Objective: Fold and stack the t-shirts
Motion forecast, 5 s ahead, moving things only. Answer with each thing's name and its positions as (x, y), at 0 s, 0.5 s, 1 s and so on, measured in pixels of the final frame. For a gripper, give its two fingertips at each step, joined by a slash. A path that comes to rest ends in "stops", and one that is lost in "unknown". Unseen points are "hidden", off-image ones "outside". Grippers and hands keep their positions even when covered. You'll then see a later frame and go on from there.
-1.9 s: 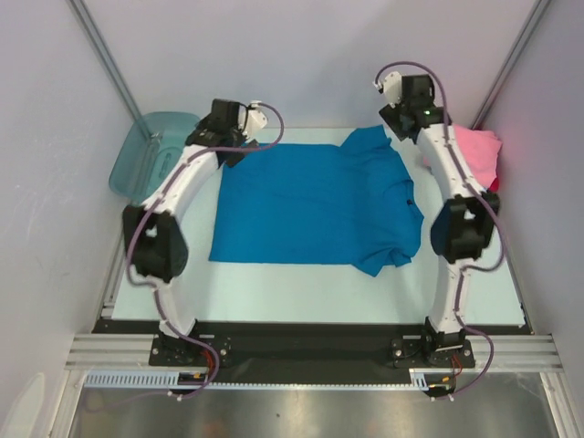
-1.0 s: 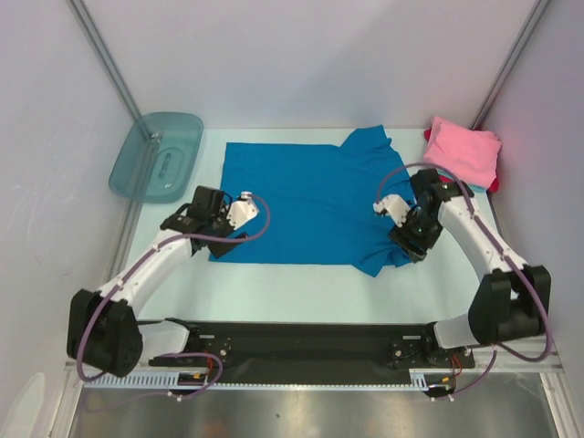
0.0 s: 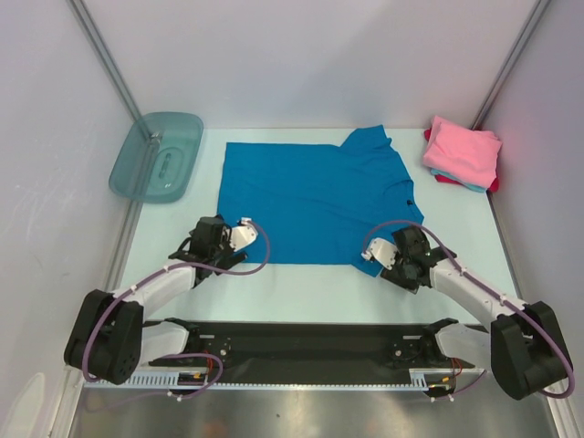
robot's right gripper: (408, 283)/(414, 269) (401, 270)/(410, 255) (394, 248)/(410, 231) (411, 230)/(434, 211) (399, 243)/(424, 222) (399, 276)/(410, 256) (399, 276)/(406, 261) (387, 270)/(396, 256) (396, 263)/(405, 255) (393, 273)/(401, 266) (394, 263)/(402, 258)

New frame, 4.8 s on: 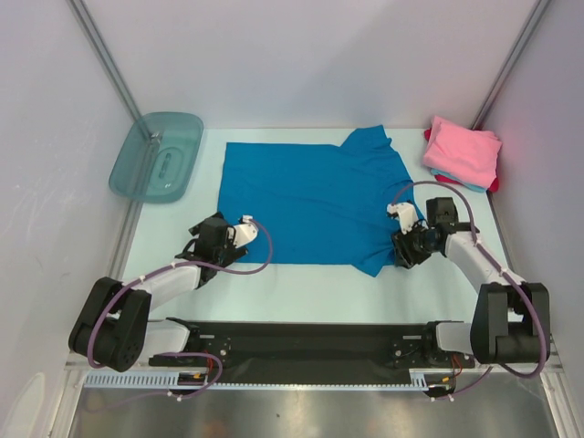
robot's right gripper: (395, 263)/(403, 257) (402, 261)/(408, 259) (399, 261)/(404, 260) (401, 260)/(406, 260) (401, 260)/(405, 260) (399, 264)/(402, 265) (399, 263)/(403, 263) (400, 260)/(404, 261) (400, 260)/(400, 260) (403, 250)/(403, 250) (410, 244)/(410, 244)

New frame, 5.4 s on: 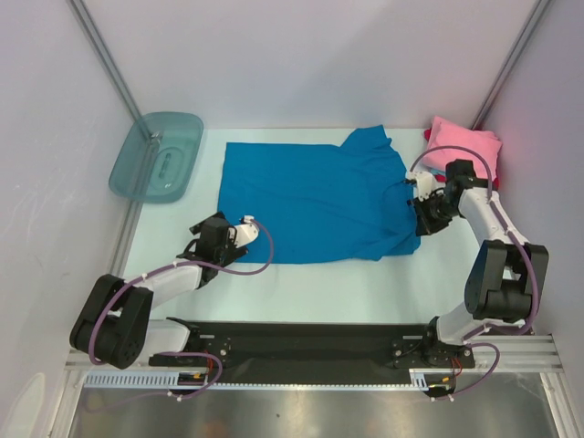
blue t-shirt: (318, 200) (318, 199) (318, 198) (318, 198) (318, 198) (318, 197) (319, 194) (320, 192) stops
robot's left gripper: (204, 226)/(221, 249) (209, 227)/(220, 253) (214, 237)/(219, 266) (212, 246)/(213, 275) (213, 243)/(214, 263) (214, 261)/(214, 261) (210, 248)/(210, 248) (208, 240)/(208, 240) (212, 225)/(212, 225) (213, 222)/(213, 222) (213, 213)/(213, 213)
robot's right gripper: (417, 233)/(417, 233) (420, 234)/(420, 234) (422, 233)/(422, 233) (422, 233)/(422, 233) (423, 233)/(423, 233) (424, 231)/(424, 231) (430, 231)/(430, 231) (431, 216)/(431, 216) (430, 219)/(430, 219) (431, 214)/(431, 214) (432, 208)/(432, 208)

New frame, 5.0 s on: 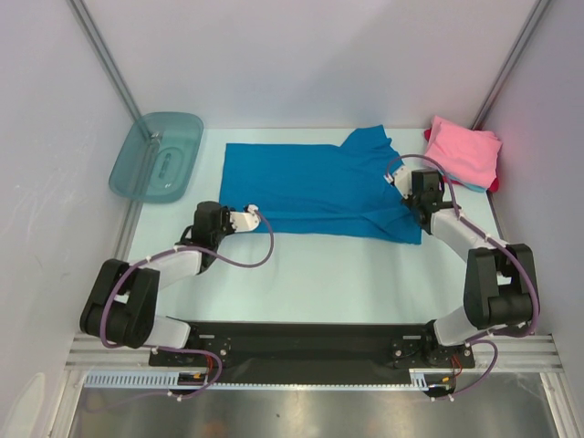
robot's left gripper: (213, 213)/(213, 213) (214, 208)/(214, 208) (216, 208)/(216, 208) (217, 206)/(217, 206) (216, 205)/(216, 205) (217, 202)/(217, 202) (218, 203)/(218, 203) (218, 204)/(218, 204) (219, 202)/(219, 202) stops
robot's right gripper: (432, 208)/(432, 208) (432, 204)/(432, 204) (430, 203)/(430, 203) (429, 201)/(429, 201) (427, 199)/(427, 199) (427, 199)/(427, 199) (426, 197)/(426, 197) (423, 196)/(423, 196) stops

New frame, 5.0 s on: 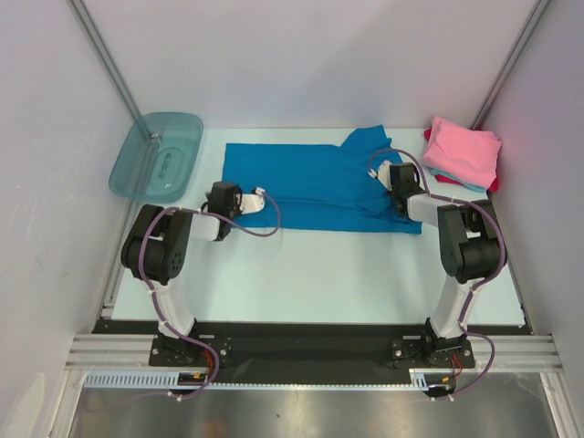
robot's left gripper: (215, 193)/(221, 207) (206, 180)/(219, 203) (205, 182)/(217, 205) (201, 181)/(215, 203) (203, 170)/(221, 191) (218, 186)/(231, 209) stops
robot's right gripper: (421, 196)/(421, 196) (420, 195)/(420, 195) (418, 197)/(428, 186) (420, 183)/(426, 179) (408, 200)/(408, 200) (385, 210)/(385, 210) (375, 215)/(380, 210) (374, 214)/(379, 208) (380, 203)/(380, 203) (380, 192)/(380, 192) (372, 193)/(377, 185)

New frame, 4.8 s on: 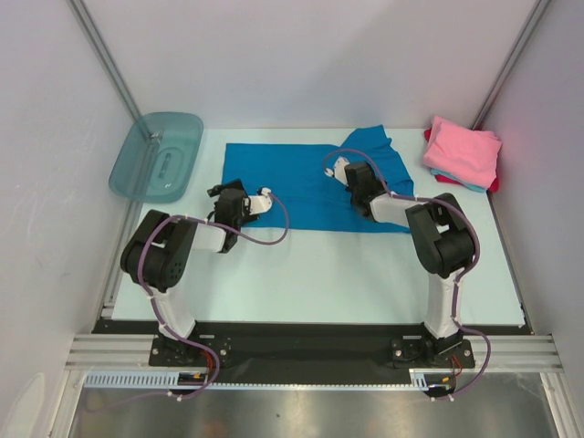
robot's right gripper: (378, 185)/(381, 181) (367, 206)/(372, 198) (371, 215)/(374, 209) (374, 208)/(374, 208) (371, 190)/(371, 190) (365, 179)/(365, 179) (364, 172)/(367, 166) (384, 180)/(398, 173) (418, 190)/(431, 191) (407, 197)/(414, 199) (407, 197)/(414, 199)

